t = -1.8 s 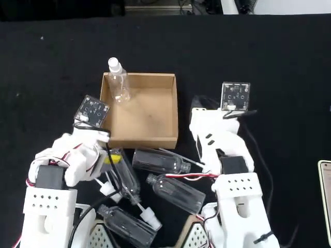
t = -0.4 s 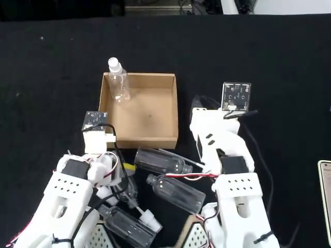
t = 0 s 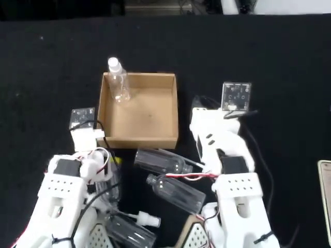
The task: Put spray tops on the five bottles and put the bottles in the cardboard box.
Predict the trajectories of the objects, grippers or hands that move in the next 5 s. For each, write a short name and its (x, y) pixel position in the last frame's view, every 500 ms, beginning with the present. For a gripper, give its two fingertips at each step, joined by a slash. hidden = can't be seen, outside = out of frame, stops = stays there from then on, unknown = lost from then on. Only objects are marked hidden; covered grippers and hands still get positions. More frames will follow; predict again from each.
clear plastic bottle: (108, 182) (98, 177) (74, 157) (54, 164) (33, 170) (12, 177) (12, 176) (12, 176) (13, 172) (14, 173) (15, 177)
left gripper: (97, 168)/(121, 162) (85, 162)/(108, 156) (56, 146)/(73, 133) (39, 158)/(55, 141) (23, 171)/(37, 149) (6, 183)/(19, 157) (8, 173)/(17, 172) (10, 163)/(14, 186) (11, 162)/(25, 184) (11, 163)/(28, 185) (11, 168)/(28, 188)

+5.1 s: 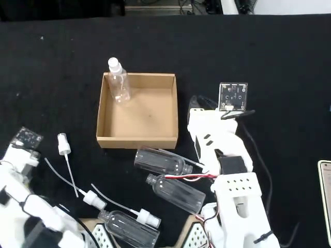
clear plastic bottle: (16, 178) (18, 181) (22, 181) (21, 179) (16, 175) (9, 171) (2, 166) stops
left gripper: (11, 169)/(28, 189) (13, 173)/(32, 192) (13, 174)/(30, 193) (17, 171)/(43, 191) (14, 167)/(39, 185) (7, 162)/(29, 177) (0, 158)/(18, 170) (0, 159)/(16, 174) (0, 162)/(19, 177) (0, 160)/(20, 171) (0, 159)/(21, 170)

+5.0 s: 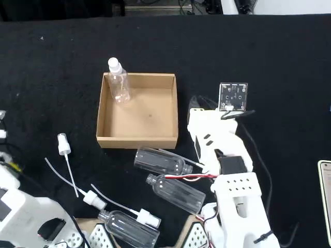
clear plastic bottle: (4, 164) (10, 162) (12, 162) (7, 156) (10, 145) (22, 137) hidden hidden hidden hidden hidden
left gripper: (0, 159)/(21, 170) (2, 155)/(27, 163) (4, 157)/(31, 168) (2, 152)/(22, 158) (1, 139)/(17, 135) (4, 127)/(21, 114) outside outside outside outside outside
right gripper: (194, 96)/(200, 96) (194, 96)/(200, 96) (194, 96)/(200, 96) (194, 96)/(200, 96) (194, 97)/(200, 97) (189, 100)/(196, 99) (158, 115)/(165, 112) (115, 132)/(123, 125) (74, 143)/(84, 132) (51, 150)/(63, 137) (54, 151)/(67, 140)

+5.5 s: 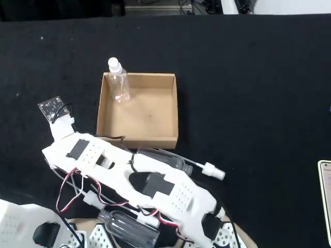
clear plastic bottle: hidden hidden hidden hidden hidden hidden hidden hidden (20, 123) (48, 117) (70, 115)
white spray top: (66, 152) hidden hidden hidden hidden hidden hidden (61, 111) (97, 85) (116, 79) (110, 72)
left gripper: outside outside outside outside outside outside outside outside (5, 114)/(20, 99) (28, 112)/(59, 101) (54, 105)/(82, 105)
right gripper: (58, 152)/(71, 142) (59, 151)/(71, 143) (61, 151)/(71, 144) (62, 150)/(71, 144) (61, 146)/(70, 139) (51, 136)/(60, 127) (45, 124)/(55, 113) (55, 117)/(70, 103) (83, 94)/(104, 74) (102, 88)/(122, 67) (95, 78)/(117, 59)

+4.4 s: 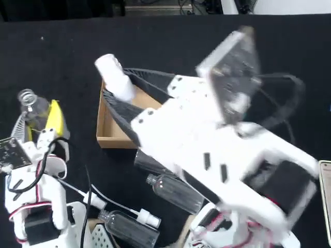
clear plastic bottle: (43, 118) (66, 116) (88, 114) (106, 115) (116, 119) (118, 121) (118, 121) (118, 121) (118, 121) (118, 121) (98, 116)
white spray top: (117, 81) (112, 73) (106, 65) (102, 60) (118, 50) (106, 38) (106, 41) (110, 46) (119, 65) (120, 88) (94, 94)
left gripper: (23, 114)/(55, 101) (49, 107)/(78, 104) (74, 99)/(100, 108) (93, 98)/(117, 112) (107, 99)/(129, 117) (111, 100)/(133, 118) (111, 101)/(133, 118) (111, 100)/(133, 118) (111, 101)/(132, 118) (111, 101)/(133, 118) (88, 99)/(111, 109)
right gripper: (103, 90)/(123, 69) (96, 80)/(118, 60) (89, 70)/(114, 52) (84, 63)/(112, 46) (99, 51)/(133, 38) (90, 39)/(117, 27) (91, 41)/(114, 30) (96, 47)/(118, 37) (101, 59)/(124, 45) (108, 67)/(134, 50) (132, 76)/(158, 63)

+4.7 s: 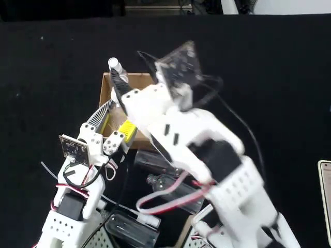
clear plastic bottle: (118, 121) (85, 113) (51, 105) hidden hidden hidden hidden hidden hidden hidden hidden
white spray top: (117, 97) (78, 92) (38, 86) hidden hidden hidden hidden hidden hidden hidden hidden
left gripper: (111, 101)/(133, 118) (72, 98)/(97, 103) (33, 96)/(60, 89) (13, 103)/(35, 91) (7, 116)/(18, 105) (0, 129)/(0, 119) (0, 129)/(0, 119) (0, 127)/(0, 117) (0, 126)/(0, 116) stops
right gripper: (111, 68)/(138, 51) (146, 81)/(171, 71) (180, 93)/(205, 90) (194, 99)/(218, 99) stops

